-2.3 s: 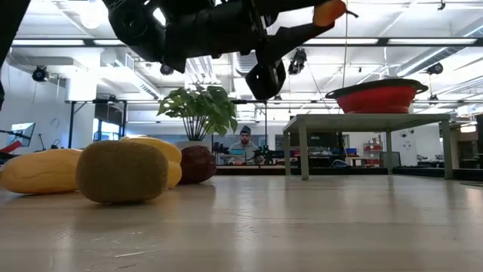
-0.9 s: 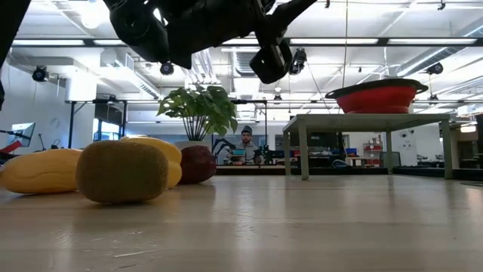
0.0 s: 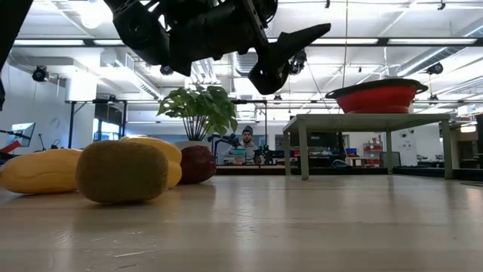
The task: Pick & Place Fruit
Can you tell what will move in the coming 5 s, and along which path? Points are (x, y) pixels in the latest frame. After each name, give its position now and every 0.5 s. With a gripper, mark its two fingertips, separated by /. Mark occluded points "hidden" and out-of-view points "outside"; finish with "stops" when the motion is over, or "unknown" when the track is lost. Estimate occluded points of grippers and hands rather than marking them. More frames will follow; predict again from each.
small orange-red pepper: hidden (358, 10) (366, 51) (382, 76) hidden hidden hidden hidden hidden hidden hidden
robot's left gripper: (325, 26)/outside (325, 28)/outside (326, 30)/outside (325, 35)/outside (324, 39)/outside (325, 37)/outside (295, 93)/(295, 61) (193, 48)/(168, 15) (128, 68)/(90, 44) (126, 112)/(102, 104) (124, 149)/(113, 151)
robot's right gripper: outside (353, 11)/(356, 12) (361, 56)/(365, 55) (377, 80)/(382, 78) (381, 85)/(387, 82) (378, 84)/(388, 79) (363, 56)/(371, 55) (356, 29)/(360, 33) (355, 22)/(358, 29) (355, 31)/(358, 36) (357, 36)/(359, 41)

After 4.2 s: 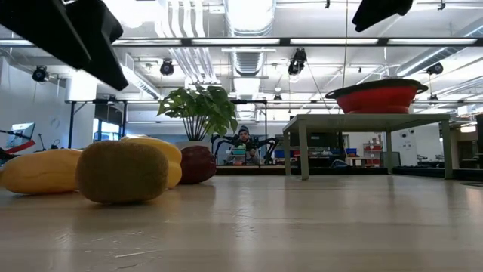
brown kiwi: (122, 172) (122, 171) (121, 171) (132, 157) (188, 86) (244, 16) hidden hidden hidden hidden (345, 17)
robot's left gripper: (122, 84)/(88, 63) (133, 126)/(119, 123) (121, 163)/(109, 172) (120, 175)/(109, 186) (136, 136)/(133, 125) (235, 27)/outside (265, 0)/outside outside outside outside outside
robot's right gripper: (355, 24)/(358, 31) (357, 34)/(359, 39) (357, 36)/(359, 41) (356, 35)/(358, 40) (346, 3)/(339, 17) outside outside outside outside outside outside/(332, 4)

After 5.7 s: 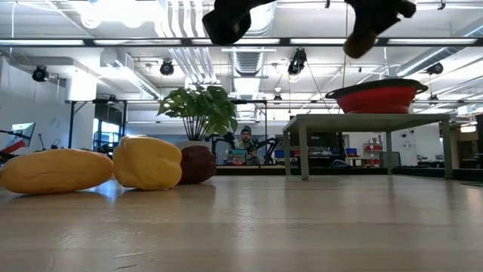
brown kiwi: (360, 42) (368, 69) (371, 78) (368, 83) stops
long yellow-orange mango: (57, 172) (57, 172) (57, 172) (57, 172) (57, 172) (57, 172) (57, 172) (57, 172) (58, 171) (63, 171) (67, 171)
robot's left gripper: outside outside outside outside outside outside (267, 24)/outside (192, 70)/(175, 32) (83, 71)/(71, 48) (41, 122)/(51, 124) (38, 163)/(49, 170)
robot's right gripper: (353, 43)/(364, 43) (360, 71)/(373, 68) (363, 82)/(377, 77) (359, 90)/(373, 84) (360, 87)/(373, 81) (358, 87)/(375, 78) (356, 64)/(371, 61) (351, 33)/(359, 37) (345, 31)/(352, 37) (342, 36)/(349, 41) (342, 36)/(349, 41)

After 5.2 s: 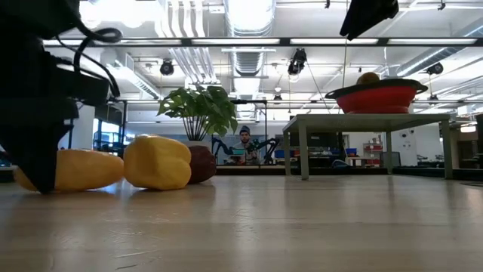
robot's left gripper: (39, 175)/(48, 184) (46, 167)/(50, 173) (78, 85)/(80, 65) outside outside outside outside outside outside outside outside
robot's right gripper: (342, 36)/(349, 41) (343, 37)/(348, 40) (322, 12)/(319, 21) outside outside outside outside outside outside outside (339, 7)/(347, 14)

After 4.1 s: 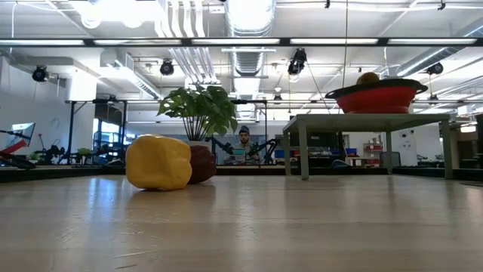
long yellow-orange mango: hidden hidden hidden (355, 45) (354, 67) (359, 60) (366, 47) (384, 49) (394, 61) (395, 73) (396, 83)
robot's left gripper: outside outside outside outside (279, 2)/outside (277, 7)/outside (278, 7)/outside (274, 17)/outside stops
robot's right gripper: outside outside (340, 11)/(349, 17) (340, 41)/(352, 42) (338, 65)/(352, 66) (342, 66)/(356, 66) (347, 47)/(360, 46) (369, 55)/(383, 49) (378, 68)/(391, 61) (380, 80)/(393, 72) (379, 83)/(394, 73)

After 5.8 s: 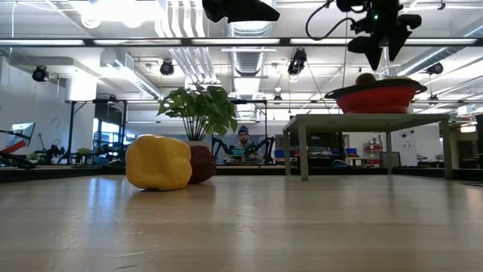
robot's left gripper: (274, 16)/outside (255, 43)/(262, 25) (168, 62)/(141, 34) (23, 27)/outside outside outside outside outside outside outside outside
robot's right gripper: (375, 70)/(391, 62) (362, 50)/(372, 49) (356, 23)/(360, 27) (356, 23)/(361, 27) (355, 23)/(360, 26) (354, 22)/(360, 26) (351, 22)/(357, 25) (350, 23)/(356, 27) (350, 24)/(355, 26) (350, 24)/(355, 26) outside

